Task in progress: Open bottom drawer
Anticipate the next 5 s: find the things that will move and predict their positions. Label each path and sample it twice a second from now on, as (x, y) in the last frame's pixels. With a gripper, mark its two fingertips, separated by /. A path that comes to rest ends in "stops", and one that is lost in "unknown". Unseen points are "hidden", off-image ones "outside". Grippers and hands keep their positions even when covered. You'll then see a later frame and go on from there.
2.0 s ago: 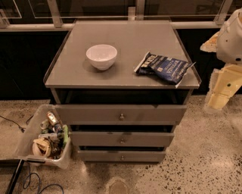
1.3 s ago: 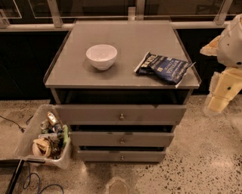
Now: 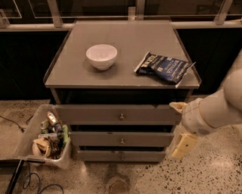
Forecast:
robot gripper: (170, 104)/(173, 158) (168, 104)/(169, 156) (171, 103)/(172, 154) (166, 108)/(166, 158) (165, 116)/(165, 164) (166, 123)/(167, 169) (163, 131)/(166, 175) (159, 134)/(163, 177) (149, 141)/(153, 182) (147, 145)/(149, 184) (145, 149)/(145, 186)

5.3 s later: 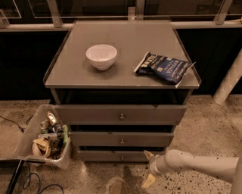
robot gripper: (144, 151)/(143, 188) (146, 151)/(144, 185) (146, 150)/(144, 184) (146, 149)/(143, 182) (145, 149)/(143, 180) (145, 148)/(142, 178) (144, 149)/(141, 179) (143, 149)/(140, 180) (143, 148)/(139, 177) (141, 148)/(137, 176) (140, 148)/(136, 176)

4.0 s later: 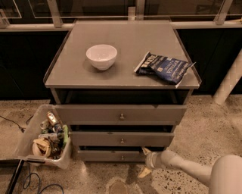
robot gripper: (143, 148)/(139, 177) (141, 148)/(137, 176) (140, 148)/(136, 176) (139, 148)/(135, 173) (138, 148)/(134, 168) (137, 148)/(134, 163) (137, 149)/(135, 160) (137, 152)/(135, 161) (137, 153)/(136, 162) stops

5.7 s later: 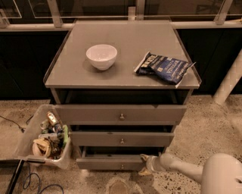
grey bottom drawer: (121, 159) (121, 160) (121, 161) (121, 161) (121, 161) (121, 162) (121, 163) (121, 166) (121, 169) stops
robot gripper: (141, 155)/(138, 174) (141, 159)/(139, 171) (141, 160)/(139, 171) (142, 161)/(140, 173) (142, 160)/(140, 177) (144, 158)/(141, 182) (146, 165)/(143, 180) (146, 171)/(144, 183) (147, 176)/(144, 186) stops

